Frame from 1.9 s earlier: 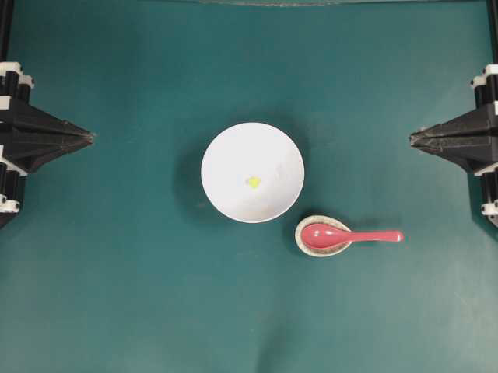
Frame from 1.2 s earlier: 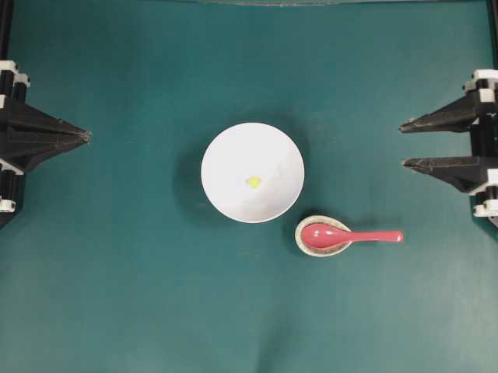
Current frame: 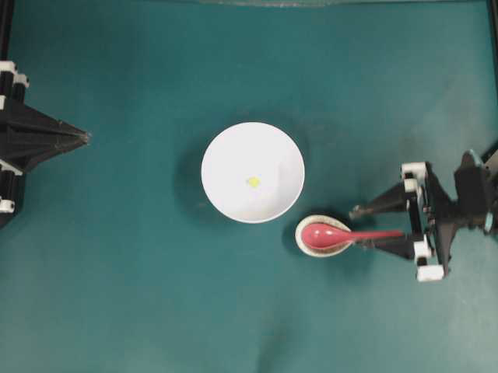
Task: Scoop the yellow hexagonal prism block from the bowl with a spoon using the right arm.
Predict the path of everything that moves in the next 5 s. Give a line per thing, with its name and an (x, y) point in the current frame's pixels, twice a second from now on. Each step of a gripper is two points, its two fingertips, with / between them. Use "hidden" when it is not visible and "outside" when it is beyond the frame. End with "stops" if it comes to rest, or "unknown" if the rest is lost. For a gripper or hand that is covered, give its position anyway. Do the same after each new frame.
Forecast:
red spoon: (346, 236) (346, 236) (346, 236) (346, 236) (344, 237) (342, 232) (331, 211) (314, 181) (292, 173) (285, 165) (280, 170)
robot's right gripper: (363, 251)/(357, 205) (367, 258)/(363, 214) (367, 256)/(364, 213) (368, 256)/(365, 213) (367, 248)/(365, 222) (365, 252)/(362, 224) (357, 226)/(356, 198) (339, 192)/(339, 164) (319, 178)/(319, 150) (302, 171)/(304, 143) (301, 179)/(303, 152)

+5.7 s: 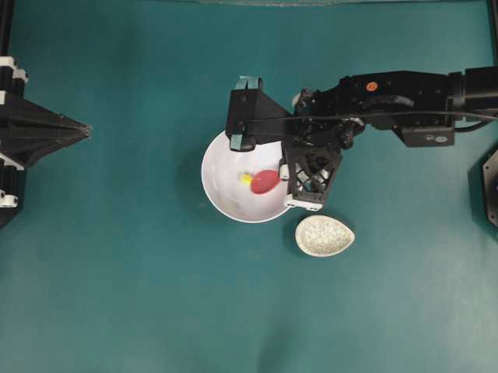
red spoon: (274, 178) (247, 172) (240, 166) (247, 163) (264, 165) (274, 168) (267, 167) (253, 165) (246, 163) (244, 162) (244, 160)
yellow hexagonal block: (246, 179) (223, 163) (242, 170) hidden hidden (243, 173) (236, 173) (224, 173) (218, 172) (218, 172) (215, 168)
robot's right gripper: (286, 185)/(288, 159) (259, 178)/(262, 151) (251, 174)/(254, 148) (255, 163)/(258, 134) (286, 172)/(288, 144) (291, 173)/(294, 146) (279, 174)/(282, 147) (265, 173)/(268, 146) (256, 172)/(259, 145) (250, 169)/(253, 142) (250, 167)/(254, 139)

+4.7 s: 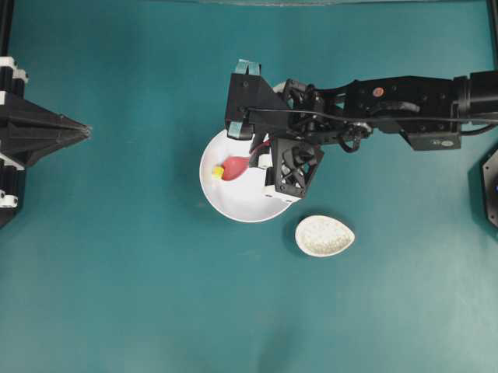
yellow hexagonal block: (218, 172) (213, 165) (210, 162) stops
robot's right gripper: (250, 169)/(253, 142) (252, 165)/(256, 138) (254, 165)/(258, 138) (253, 169)/(257, 142) (255, 171)/(259, 145) (261, 170)/(265, 143) (264, 170)/(268, 143) (263, 170)/(267, 144) (260, 171)/(265, 144) (256, 170)/(261, 143) (251, 168)/(256, 141)

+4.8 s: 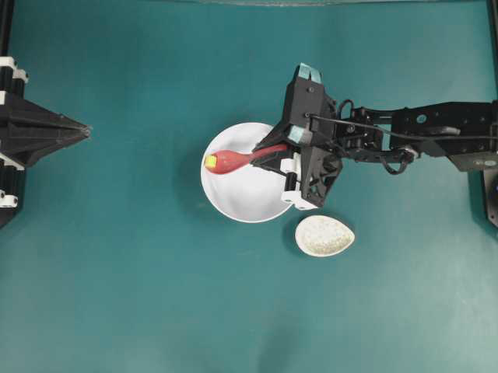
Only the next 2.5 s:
red spoon: (241, 159) (239, 159) (248, 162) (262, 157) (276, 152) (285, 149)
yellow hexagonal block: (211, 162) (209, 162) (215, 164) (227, 158) (241, 151) (249, 147)
robot's right gripper: (254, 169)/(259, 142) (252, 169)/(256, 142) (262, 173)/(266, 145) (280, 172)/(283, 143) (298, 168)/(301, 138) (312, 164)/(315, 134)

